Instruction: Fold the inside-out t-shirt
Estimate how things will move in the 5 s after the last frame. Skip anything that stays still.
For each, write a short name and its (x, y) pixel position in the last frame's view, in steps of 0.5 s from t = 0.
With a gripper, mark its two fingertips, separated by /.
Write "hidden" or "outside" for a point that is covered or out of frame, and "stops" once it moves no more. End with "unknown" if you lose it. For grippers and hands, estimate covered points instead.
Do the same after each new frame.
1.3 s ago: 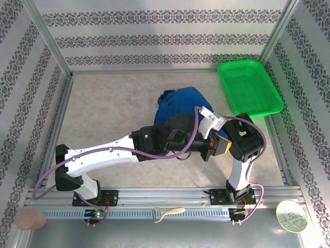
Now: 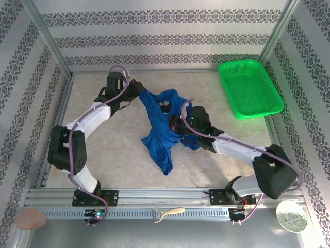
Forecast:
blue t-shirt: (169, 125) (174, 120) (178, 114) (183, 109) (183, 106) (182, 105) (179, 110) (176, 115) (173, 120) (172, 120) (165, 118)
robot's left gripper: (143, 86)/(143, 86) (132, 95)/(140, 90) (159, 104)/(167, 101) (160, 133)/(160, 133) (141, 123)/(156, 123) (157, 116)/(169, 115) (131, 127)/(143, 123) (146, 109)/(159, 112) (165, 114)/(172, 115) (166, 102)/(166, 102) (162, 86)/(162, 86)
robot's right gripper: (160, 120)/(160, 120) (169, 99)/(169, 99) (170, 100)/(171, 100) (179, 87)/(180, 87) (179, 87)/(179, 87) (175, 90)/(175, 90) (181, 92)/(181, 92) (173, 96)/(173, 96) (172, 97)/(172, 97) (182, 96)/(182, 97) (195, 104)/(202, 109)

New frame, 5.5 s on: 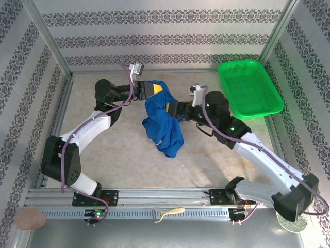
blue t-shirt: (164, 119) (169, 115) (173, 117) (176, 121) (177, 124) (173, 124) (170, 125) (169, 124) (167, 121) (168, 127) (169, 130)
robot's left gripper: (162, 88)/(162, 88) (149, 85)/(149, 85) (140, 79)/(141, 77) (156, 104)/(164, 105) (147, 109)/(147, 109) (151, 95)/(151, 95) (156, 93)/(156, 93) (156, 93)/(156, 93) (135, 75)/(139, 73) (147, 95)/(159, 94) (145, 103)/(158, 100)
robot's right gripper: (168, 105)/(178, 104) (178, 95)/(178, 95) (182, 99)/(182, 99) (180, 96)/(180, 96) (186, 92)/(186, 92) (181, 101)/(188, 102) (165, 103)/(176, 96) (159, 100)/(162, 98) (171, 90)/(171, 90) (169, 88)/(169, 88) (170, 93)/(170, 93)

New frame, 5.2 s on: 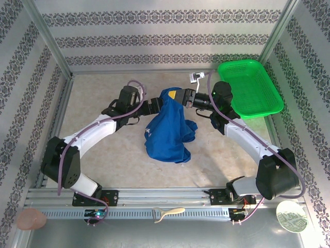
blue t-shirt: (169, 130) (170, 128) (171, 126) (171, 127) (170, 128) (170, 128) (169, 126) (171, 123) (172, 126) (172, 128) (170, 129)
robot's left gripper: (149, 107)/(162, 104) (167, 98)/(167, 98) (163, 87)/(163, 87) (163, 90)/(163, 90) (163, 92)/(163, 92) (165, 89)/(165, 89) (158, 86)/(158, 86) (161, 109)/(166, 108) (154, 88)/(161, 89) (169, 91)/(174, 91) (174, 92)/(174, 92)
robot's right gripper: (170, 93)/(170, 93) (183, 100)/(183, 100) (187, 111)/(194, 114) (171, 102)/(183, 98) (169, 98)/(180, 95) (166, 98)/(167, 98) (171, 90)/(171, 90) (176, 78)/(176, 78) (180, 86)/(180, 86) (178, 87)/(178, 87) (181, 93)/(182, 95)

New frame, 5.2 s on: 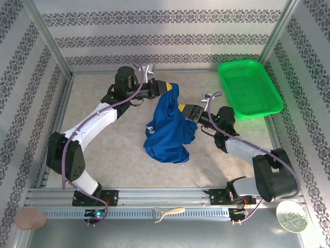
robot's left gripper: (171, 87)/(171, 87) (173, 75)/(173, 75) (172, 82)/(172, 82) (171, 82)/(171, 82) (161, 84)/(163, 79) (159, 93)/(163, 91) (164, 99)/(169, 98) (169, 99)/(171, 98) (170, 87)/(170, 87) (166, 78)/(166, 78) (166, 80)/(166, 80)
robot's right gripper: (179, 106)/(182, 107) (178, 113)/(184, 115) (180, 99)/(189, 97) (177, 95)/(178, 95) (174, 97)/(174, 97) (176, 99)/(176, 99) (176, 100)/(177, 100) (177, 100)/(177, 100) (180, 102)/(183, 103) (191, 101)/(202, 100) (167, 100)/(176, 98)

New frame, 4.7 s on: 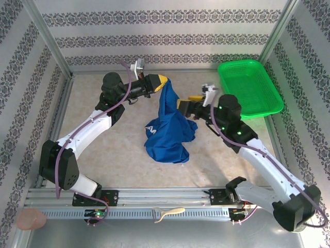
blue t-shirt: (170, 129) (169, 128) (169, 127) (170, 129) (170, 130) (170, 129) (170, 128) (170, 127) (171, 102) (171, 86) (171, 112)
robot's left gripper: (166, 79)/(166, 79) (166, 82)/(166, 82) (161, 82)/(162, 78) (158, 92)/(162, 90) (159, 104)/(166, 103) (166, 96)/(166, 96) (170, 86)/(170, 86) (170, 87)/(170, 87) (155, 43)/(155, 43) (149, 28)/(149, 28) (173, 103)/(178, 101)
robot's right gripper: (179, 101)/(189, 98) (171, 97)/(172, 97) (171, 100)/(171, 100) (175, 99)/(175, 99) (175, 100)/(175, 99) (180, 98)/(181, 98) (191, 96)/(199, 96) (175, 96)/(185, 94) (187, 58)/(187, 58) (188, 50)/(188, 50) (184, 61)/(184, 61)

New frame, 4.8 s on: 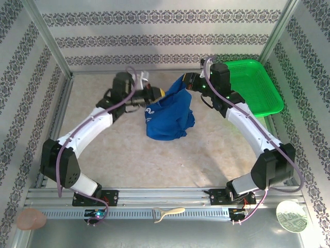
blue t-shirt: (170, 113) (173, 111) (175, 108) (178, 106) (181, 86) (190, 84) (194, 92) (193, 88) (186, 105) (178, 122) (178, 130)
robot's left gripper: (164, 93)/(164, 93) (148, 84)/(156, 82) (148, 89)/(157, 85) (169, 115)/(179, 116) (149, 115)/(165, 115) (139, 117)/(155, 115) (172, 113)/(185, 118) (178, 116)/(178, 116) (156, 89)/(156, 89) (139, 94)/(145, 89) (155, 125)/(165, 125)
robot's right gripper: (185, 76)/(185, 76) (205, 22)/(205, 22) outside (176, 33)/(176, 33) (191, 14)/(191, 14) (199, 11)/(199, 11) (200, 10)/(201, 10) (217, 25)/(217, 25) (238, 36)/(239, 36) (177, 59)/(177, 59) (188, 84)/(204, 86)

